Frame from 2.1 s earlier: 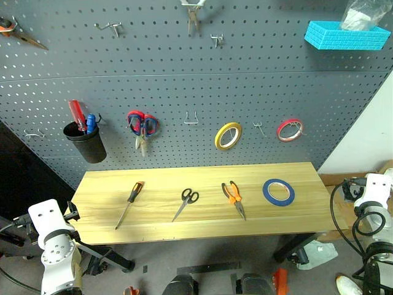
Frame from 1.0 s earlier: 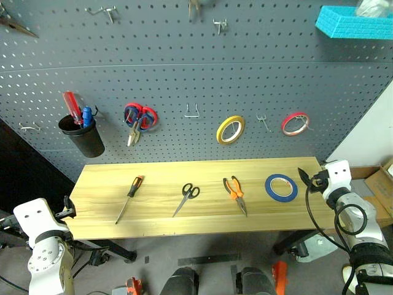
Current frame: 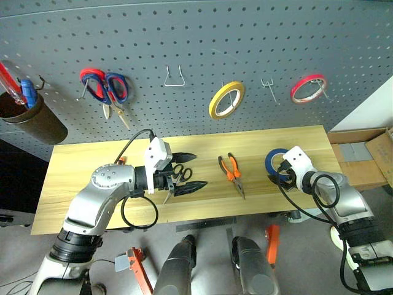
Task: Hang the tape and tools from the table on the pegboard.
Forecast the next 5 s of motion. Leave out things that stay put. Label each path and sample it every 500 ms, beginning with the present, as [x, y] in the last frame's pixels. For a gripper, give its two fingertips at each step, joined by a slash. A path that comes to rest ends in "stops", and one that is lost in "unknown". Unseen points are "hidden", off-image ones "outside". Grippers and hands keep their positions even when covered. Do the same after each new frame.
blue tape roll: [281, 164] [280, 162] [279, 165] [281, 124] [280, 95] [265, 95] [250, 95] stops
orange and black pliers: [233, 174] [232, 172] [233, 172] [228, 170] [228, 170] [226, 170] [225, 170] [222, 169] [219, 169] [219, 169] [216, 166]
small black scissors: [178, 181] [176, 180] [178, 179] [174, 178] [174, 178] [172, 178] [171, 179] [169, 180] stops
orange and black screwdriver: [114, 178] [112, 178] [114, 177] hidden hidden hidden hidden [103, 185] stops
left gripper: [197, 156]/[208, 183] [203, 165]/[208, 195] [198, 164]/[203, 196] [204, 148]/[210, 180] [207, 136]/[216, 169] [199, 133]/[210, 164] [178, 146]/[188, 174] [163, 159]/[169, 186] [164, 159]/[170, 186] [164, 158]/[170, 186] [162, 156]/[169, 183]
right gripper: [268, 176]/[284, 165] [266, 175]/[278, 164] [272, 179]/[278, 174] [264, 147]/[269, 139] [260, 119]/[266, 110] [251, 120]/[262, 109] [238, 149]/[255, 130] [218, 171]/[230, 157] [207, 171]/[220, 159] [207, 170]/[219, 162] [213, 171]/[219, 166]

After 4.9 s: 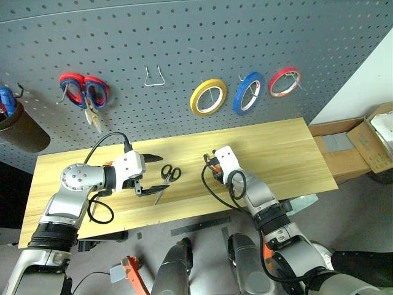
blue tape roll: [249, 93] [246, 94] [246, 93] [249, 93] [252, 93] [255, 94] [260, 95] [265, 95] [266, 95] [267, 94] hidden
orange and black pliers: [218, 169] [208, 154] [176, 99] [139, 41] [137, 25] [142, 29] [145, 32] [147, 33] [163, 58] [173, 63] [166, 63]
small black scissors: [168, 181] [168, 181] [167, 180] [170, 179] [171, 179] [172, 178] [175, 178] [177, 176] [178, 176] [178, 175] [174, 177]
orange and black screwdriver: [101, 186] [101, 187] [101, 185] [103, 184] [104, 183] [106, 182] [109, 179] [112, 176] [113, 176] [113, 175] [108, 179]
left gripper: [164, 158]/[170, 186] [153, 148]/[167, 173] [125, 142]/[149, 160] [122, 131]/[149, 148] [128, 120]/[156, 137] [122, 113]/[151, 130] [115, 108]/[146, 126] [112, 106]/[143, 124] [113, 106]/[144, 124] [116, 109]/[146, 126] [122, 133]/[150, 146]
right gripper: [215, 174]/[220, 169] [206, 162]/[212, 156] [176, 116]/[188, 106] [132, 58]/[148, 45] [128, 36]/[147, 27] [133, 40]/[154, 27] [138, 45]/[158, 29] [142, 47]/[162, 28] [152, 68]/[175, 53] [162, 78]/[191, 57] [188, 108]/[216, 79]

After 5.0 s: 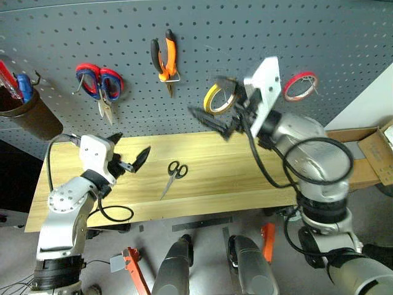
small black scissors: [174, 177] [174, 177] [173, 178] [172, 178] [167, 177] [144, 153] [113, 114] [87, 104] [91, 103] [93, 102] [92, 96]
left gripper: [122, 133]/[150, 146] [145, 175]/[171, 183] [157, 181]/[178, 188] [160, 179]/[176, 185] [162, 179]/[167, 181] [140, 157]/[146, 158] [111, 121]/[117, 123] [88, 113]/[94, 114] [91, 114]/[98, 115] [88, 114]/[105, 116] [84, 131]/[112, 134]
right gripper: [188, 108]/[216, 79] [215, 184]/[226, 155] [214, 208]/[224, 178] [214, 200]/[224, 171] [212, 181]/[223, 151] [209, 184]/[216, 149] [213, 176]/[219, 140] [214, 170]/[219, 135] [209, 165]/[216, 126] [199, 140]/[210, 99] [193, 138]/[208, 102]

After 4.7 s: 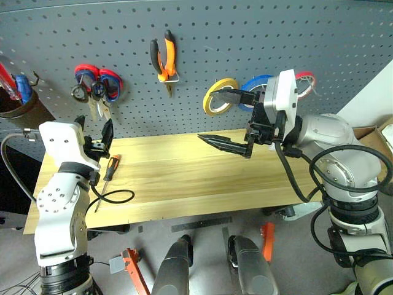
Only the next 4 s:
orange and black pliers: [165, 63] [164, 63] [161, 63] [154, 63] [159, 63] [169, 63] stops
small black scissors: [90, 97] [93, 96] [92, 95] [83, 98] [87, 96] [97, 91] [94, 93] [93, 94] [96, 93]
orange and black screwdriver: [109, 179] [107, 180] [105, 181] [101, 183] [76, 164] [42, 135] hidden [12, 98] [17, 98]
left gripper: [83, 115]/[111, 118] [85, 142]/[112, 145] [87, 166]/[114, 168] [94, 174]/[110, 175] [74, 158]/[80, 158] [23, 104]/[28, 105] [0, 73]/[5, 75] [1, 84]/[8, 84] [0, 80]/[9, 77]
right gripper: [197, 135]/[209, 93] [191, 141]/[207, 108] [185, 146]/[204, 120] [183, 146]/[200, 117] [186, 148]/[199, 115] [190, 149]/[198, 110] [189, 140]/[196, 101] [191, 140]/[199, 103] [194, 141]/[201, 104]

